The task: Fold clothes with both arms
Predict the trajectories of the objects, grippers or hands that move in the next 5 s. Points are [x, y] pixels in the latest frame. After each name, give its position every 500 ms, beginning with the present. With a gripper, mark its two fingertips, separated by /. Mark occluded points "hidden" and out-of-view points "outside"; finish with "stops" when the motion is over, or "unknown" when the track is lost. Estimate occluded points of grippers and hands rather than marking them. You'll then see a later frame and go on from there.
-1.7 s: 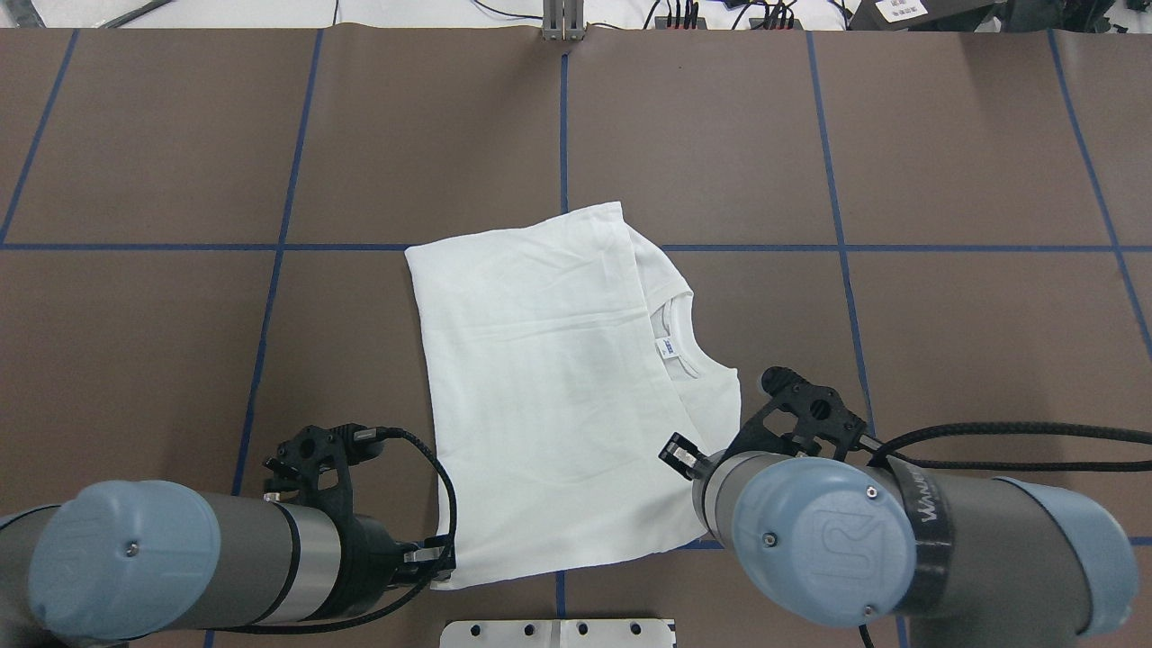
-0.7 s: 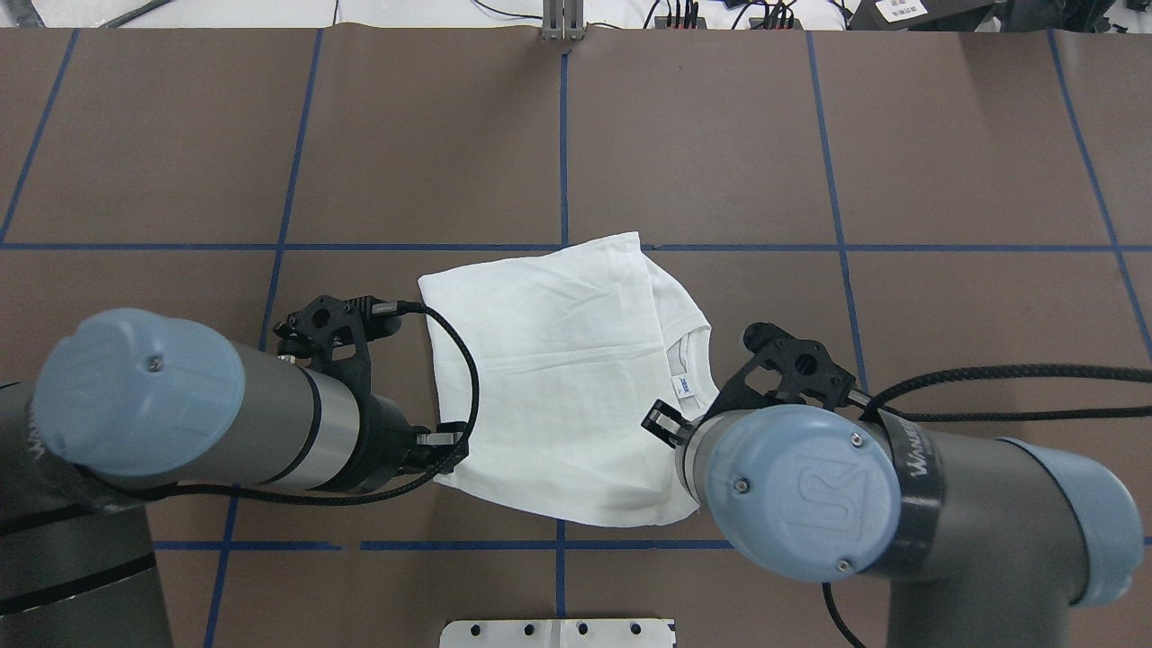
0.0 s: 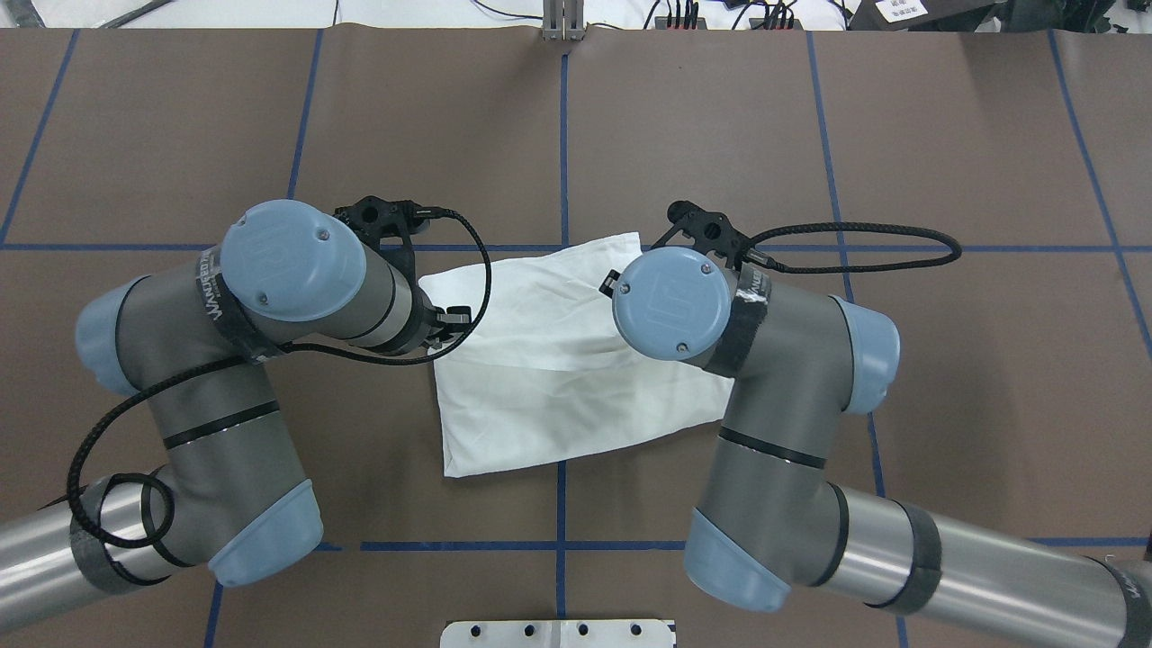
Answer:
robot's left gripper: [435, 340]/[436, 340] [429, 309]/[431, 309] [430, 301]/[432, 301] [413, 295]/[458, 295] [405, 297]/[472, 299] [405, 299]/[473, 302] [398, 306]/[466, 313] [395, 302]/[463, 311] [393, 309]/[461, 318] [394, 298]/[460, 304] [421, 253]/[480, 252]
robot's right gripper: [651, 313]/[657, 317] [639, 264]/[645, 268] [635, 256]/[641, 259] [603, 244]/[644, 264] [608, 271]/[669, 298] [598, 307]/[663, 322] [586, 284]/[649, 290] [595, 188]/[655, 194] [598, 141]/[660, 145] [615, 152]/[678, 157] [617, 157]/[680, 162]

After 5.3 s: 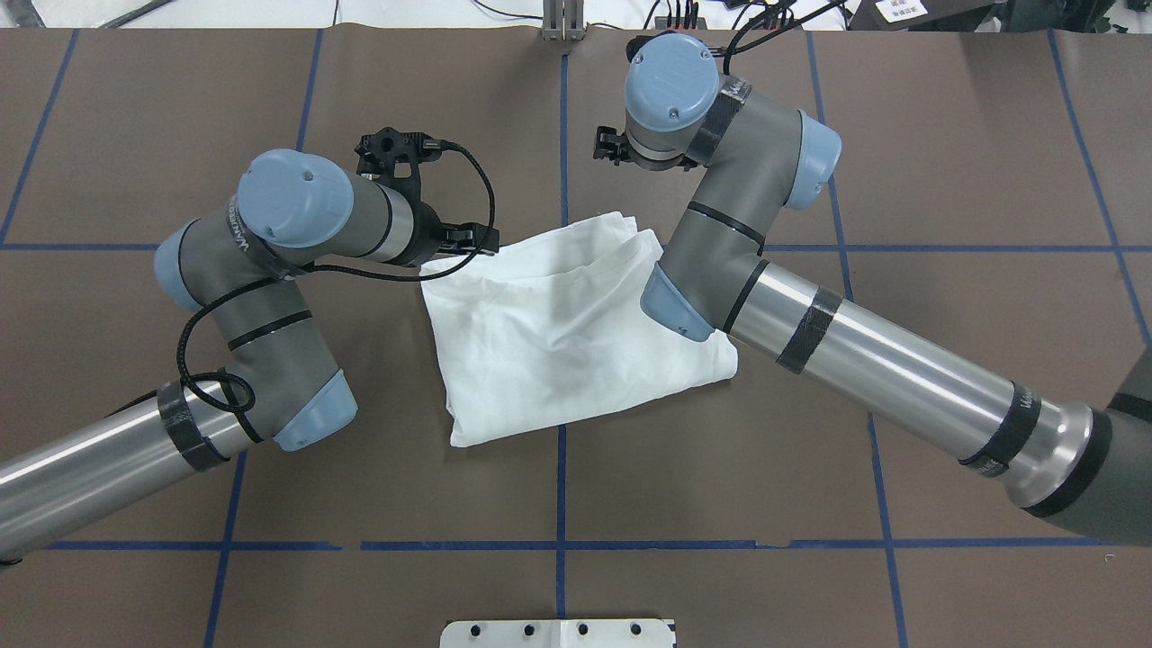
robot's left gripper: [432, 248]/[489, 248] [456, 248]/[502, 251] [462, 258]/[494, 264] [460, 264]/[487, 270] [473, 275]/[476, 275] [472, 279]/[473, 279] [453, 253]/[454, 253] [444, 244]/[445, 244] [415, 232]/[453, 236] [344, 212]/[405, 224] [176, 169]/[239, 198]
robot's right gripper: [620, 159]/[683, 164] [623, 163]/[686, 167] [625, 165]/[688, 170] [624, 166]/[688, 170] [623, 165]/[686, 170] [623, 165]/[686, 170] [621, 166]/[685, 171] [619, 170]/[682, 176] [616, 177]/[680, 182] [637, 203]/[707, 207] [779, 177]/[850, 165]

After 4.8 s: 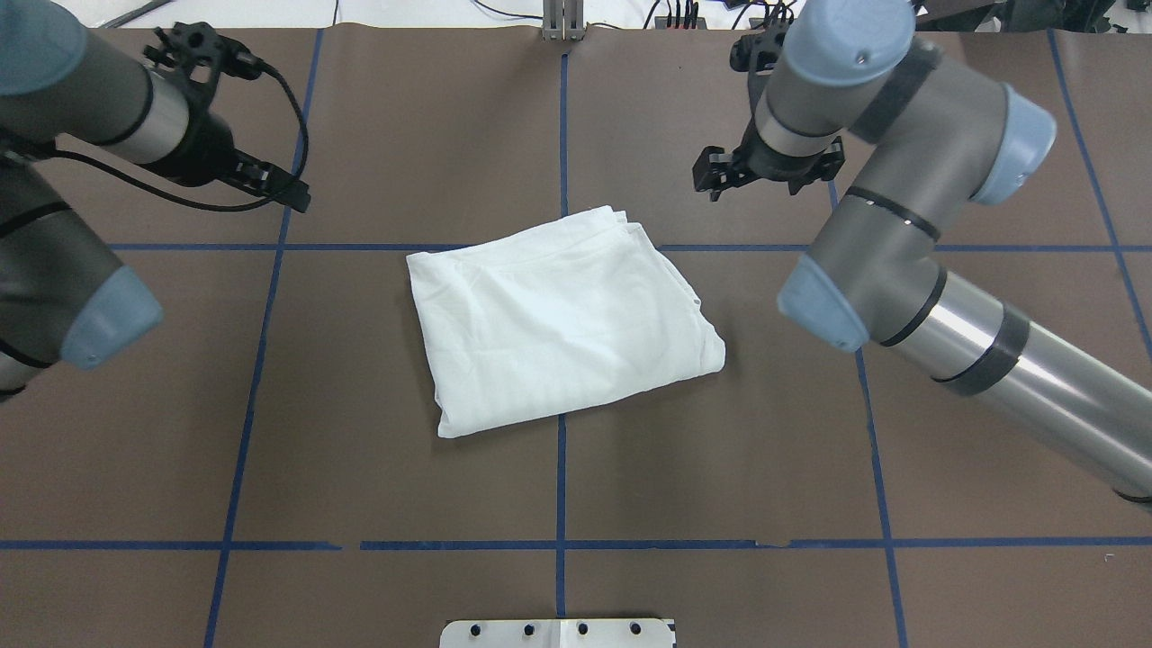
robot's left gripper: [242, 180]/[304, 205] [29, 166]/[93, 199] outside outside outside outside outside outside outside stops
robot's right gripper: [719, 193]/[791, 187] [932, 167]/[999, 143] outside outside outside outside outside outside stops

